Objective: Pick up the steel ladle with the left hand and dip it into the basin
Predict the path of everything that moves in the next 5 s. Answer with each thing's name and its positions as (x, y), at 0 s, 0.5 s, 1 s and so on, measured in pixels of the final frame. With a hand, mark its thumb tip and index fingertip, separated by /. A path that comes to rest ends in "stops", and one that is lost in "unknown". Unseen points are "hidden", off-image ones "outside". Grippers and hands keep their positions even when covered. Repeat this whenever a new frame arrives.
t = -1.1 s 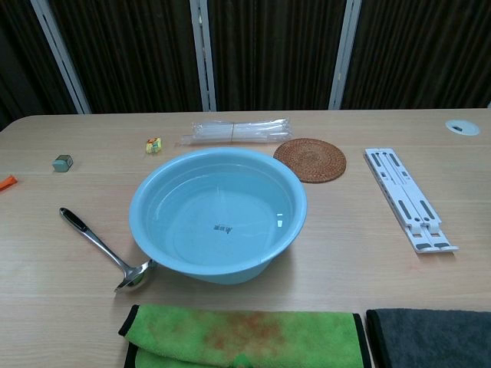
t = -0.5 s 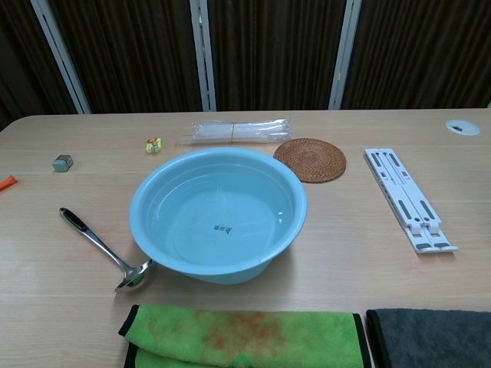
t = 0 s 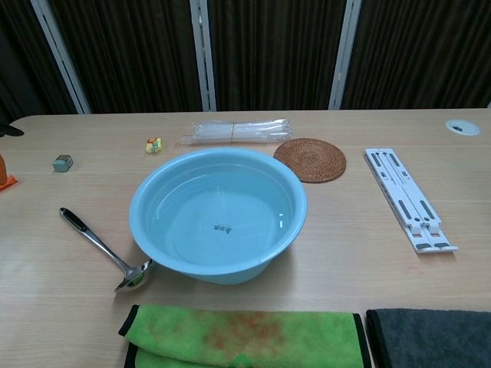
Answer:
steel ladle with black handle: (110, 254) (110, 254) (110, 254) (110, 254) (110, 254) (110, 254) (109, 255) (105, 261) (91, 269) (80, 270) (73, 268)
five-fingered robot hand: (0, 198)/(2, 183) (58, 214)/(70, 204) (85, 227)/(96, 219) (79, 242)/(92, 230) (81, 244)/(93, 233) (87, 243)/(96, 234) (88, 241)/(94, 237) (78, 246)/(84, 242) (54, 247)/(61, 241) (35, 244)/(43, 238) (26, 233)/(37, 227)

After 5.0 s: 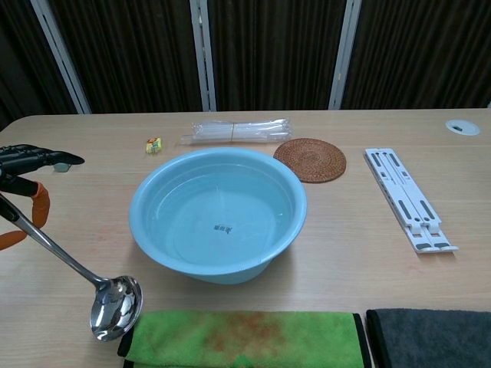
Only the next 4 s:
steel ladle with black handle: (73, 268) (79, 251) (88, 189) (102, 175) (138, 167) (183, 171) (202, 184) (204, 197) (203, 200)
five-fingered robot hand: (26, 233)/(37, 227) (27, 213)/(38, 207) (42, 162)/(51, 157) (65, 156)/(72, 151) (105, 152)/(109, 147) (148, 154)/(152, 150) (168, 166)/(172, 161) (170, 176)/(174, 171) (169, 179)/(173, 174)

